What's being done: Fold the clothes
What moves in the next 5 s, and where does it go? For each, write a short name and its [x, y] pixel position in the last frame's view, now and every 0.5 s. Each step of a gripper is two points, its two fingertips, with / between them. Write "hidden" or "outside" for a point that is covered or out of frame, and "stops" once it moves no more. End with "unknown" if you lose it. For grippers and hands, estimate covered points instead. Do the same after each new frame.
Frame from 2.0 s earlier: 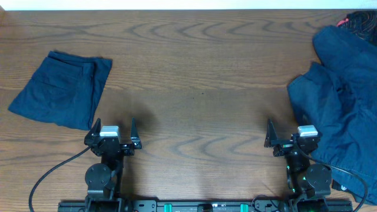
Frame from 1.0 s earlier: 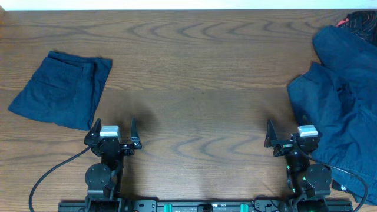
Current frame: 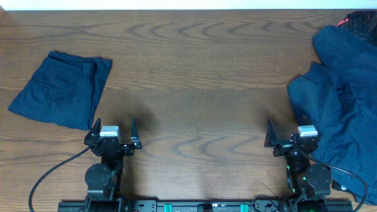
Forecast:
navy blue shorts: [345, 109] [345, 109] [345, 109] [345, 109] [345, 109] [345, 109] [326, 97] [302, 90] [292, 87] stops
robot's left gripper: [100, 120]/[132, 119] [100, 120]/[132, 119] [106, 122]/[134, 119] [124, 135]/[149, 130] [123, 133]/[149, 125] [123, 133]/[149, 125] [123, 132]/[149, 124] [123, 129]/[149, 121] [125, 128]/[150, 120] [125, 130]/[150, 122] [125, 132]/[151, 123]
robot's right gripper: [269, 119]/[302, 116] [269, 120]/[300, 117] [270, 122]/[301, 121] [269, 113]/[300, 113] [285, 98]/[309, 100] [301, 108]/[304, 109] [286, 76]/[286, 76] [234, 58]/[260, 56] [272, 99]/[300, 102] [250, 136]/[277, 134] [259, 141]/[264, 140]

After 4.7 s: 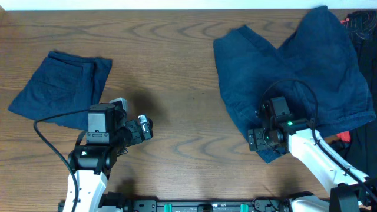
navy blue shorts: [292, 87] [292, 86] [292, 86] [291, 86] [282, 87] [274, 87] stops
robot's left gripper: [125, 130]/[150, 122] [125, 132]/[151, 124] [125, 132]/[151, 124] [125, 132]/[151, 124] [125, 132]/[151, 124] [125, 132]/[151, 124] [125, 132]/[151, 124] [137, 128]/[162, 124] [181, 132]/[205, 134] [217, 138]/[237, 137] [227, 146]/[230, 146]
robot's right gripper: [251, 141]/[275, 138] [259, 140]/[259, 140] [246, 143]/[246, 143] [254, 123]/[254, 123] [266, 141]/[266, 141] [236, 132]/[236, 132] [209, 119]/[213, 117] [234, 98]/[256, 94] [277, 101]/[303, 104] stops

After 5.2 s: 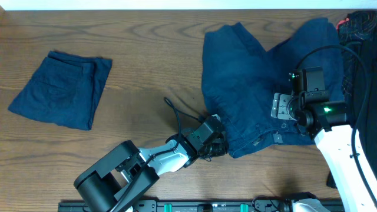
navy blue shorts: [272, 88] [259, 85] [203, 89] [192, 90] [192, 90] [190, 98] [188, 110] [186, 115] [186, 116] [197, 111] [216, 102]
robot's left gripper: [227, 146]/[228, 146] [191, 120]/[192, 120] [115, 89]/[134, 74] [161, 150]/[181, 138] [176, 152]/[191, 144] [182, 151]/[195, 143] [177, 164]/[178, 164] [145, 161]/[148, 160] [144, 162]/[147, 160] [149, 150]/[150, 150] [163, 141]/[163, 141]
robot's right gripper: [277, 104]/[304, 106] [277, 105]/[304, 108] [277, 106]/[305, 109] [277, 105]/[305, 108] [277, 105]/[305, 108] [277, 106]/[305, 109] [278, 105]/[304, 108] [259, 120]/[285, 122] [253, 136]/[274, 137] [264, 134]/[264, 134] [291, 139]/[291, 139]

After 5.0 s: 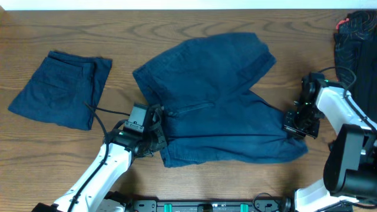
navy blue shorts: [216, 102] [215, 107] [215, 110] [215, 110] [215, 109] [214, 106] stops
robot's left gripper: [163, 141]/[163, 141] [158, 151]/[162, 150] [159, 167]/[172, 163] [167, 177]/[180, 171] [175, 180]/[185, 171] [174, 169]/[175, 169] [175, 165]/[175, 165] [174, 165]/[175, 164] [174, 165]/[175, 164] [174, 165]/[175, 165] [171, 166]/[172, 165]
robot's right gripper: [291, 139]/[291, 139] [290, 139]/[290, 139] [287, 134]/[297, 138] [291, 132]/[302, 136] [294, 129]/[305, 133] [291, 132]/[302, 137] [292, 147]/[301, 156] [291, 158]/[297, 167] [293, 144]/[303, 160] [298, 153]/[298, 153] [300, 153]/[300, 153]

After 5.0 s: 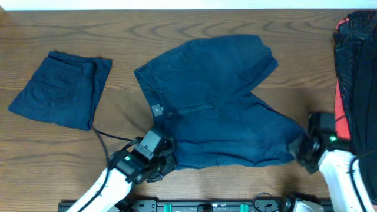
navy blue shorts: [214, 104] [207, 107] [200, 102] [193, 96] [184, 92] [181, 92] [180, 92] [180, 92] [185, 96] [220, 111] [220, 111]
robot's left gripper: [171, 166]/[172, 165] [164, 162]/[165, 162] [140, 136]/[140, 135] [121, 117]/[121, 117] [116, 99]/[117, 99] [108, 100]/[119, 90] [101, 94]/[119, 82] [122, 112]/[141, 103] [127, 118]/[141, 111] [146, 142]/[152, 139] [152, 102]/[169, 101]
robot's right gripper: [300, 153]/[300, 153] [318, 117]/[318, 117] [288, 72]/[288, 72] [250, 48]/[250, 48] [241, 48]/[241, 48] [233, 51]/[243, 51] [251, 64]/[270, 68] [236, 88]/[253, 90] [247, 103]/[247, 103] [291, 124]/[291, 124] [291, 123]/[291, 123]

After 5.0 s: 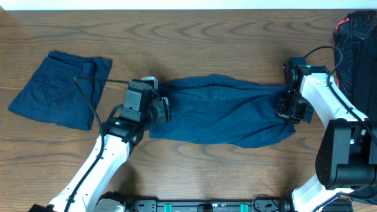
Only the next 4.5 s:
robot's left gripper: [152, 102]/[169, 101] [155, 92]/[171, 92] [159, 91]/[167, 91] [150, 86]/[150, 86] [149, 86]/[170, 86] [159, 89]/[170, 89] [159, 87]/[160, 87] [146, 95]/[146, 95] [141, 94]/[144, 93] [133, 83]/[142, 81]
robot's right gripper: [291, 123]/[291, 123] [291, 122]/[291, 122] [291, 122]/[291, 122] [291, 122]/[291, 122] [291, 121]/[291, 121] [291, 121]/[291, 121] [290, 121]/[291, 121] [288, 121]/[289, 121] [287, 120]/[288, 121] [285, 93]/[300, 99]

